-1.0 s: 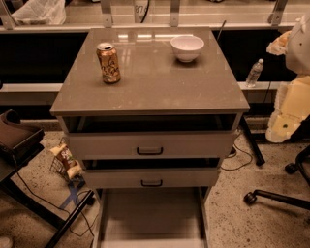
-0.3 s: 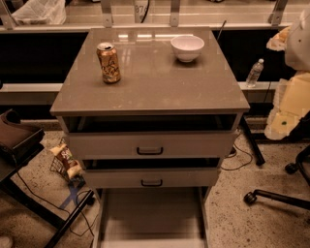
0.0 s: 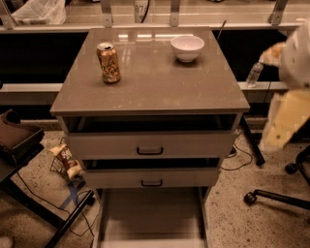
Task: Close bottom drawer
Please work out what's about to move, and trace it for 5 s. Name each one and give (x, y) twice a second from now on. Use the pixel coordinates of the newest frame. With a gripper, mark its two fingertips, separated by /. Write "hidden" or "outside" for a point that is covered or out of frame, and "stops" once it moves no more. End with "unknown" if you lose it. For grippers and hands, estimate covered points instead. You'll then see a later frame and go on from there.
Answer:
white robot gripper with yellow fingers: (261, 59)/(265, 149) (262, 101)/(263, 186) (263, 128)/(262, 207) (259, 150)/(255, 224) (244, 180)/(234, 246) (241, 202)/(232, 246) (236, 218)/(229, 246) (232, 222)/(225, 246) (221, 238)/(216, 246) outside outside

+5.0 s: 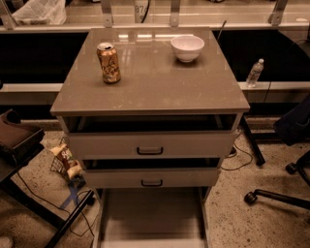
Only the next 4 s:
grey drawer with black handle: (152, 224) (152, 224) (152, 220) (152, 215) (152, 210) (152, 205) (152, 201) (152, 198) (152, 195)
white robot gripper with yellow fingers: outside outside outside (179, 245)/(180, 246) (171, 235)/(171, 239) (168, 226)/(169, 229) (168, 218)/(168, 221) (168, 210)/(169, 213) (169, 202)/(170, 205)

